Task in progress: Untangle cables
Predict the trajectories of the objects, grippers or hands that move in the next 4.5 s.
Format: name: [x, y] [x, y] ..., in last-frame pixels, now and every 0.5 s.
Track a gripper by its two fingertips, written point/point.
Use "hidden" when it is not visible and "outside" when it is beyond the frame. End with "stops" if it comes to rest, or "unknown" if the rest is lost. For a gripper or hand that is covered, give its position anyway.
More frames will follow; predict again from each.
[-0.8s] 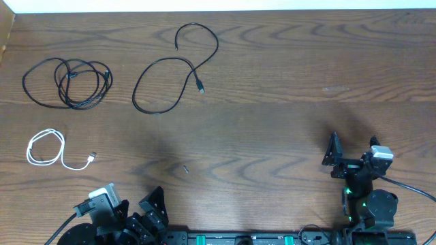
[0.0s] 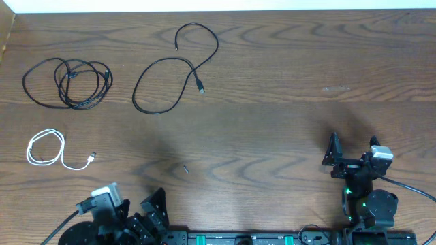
robot's left gripper: [130, 199]/[162, 190] [136, 165]/[169, 167] [147, 139]/[180, 148] [135, 136]/[170, 140] [126, 138]/[161, 138] stops

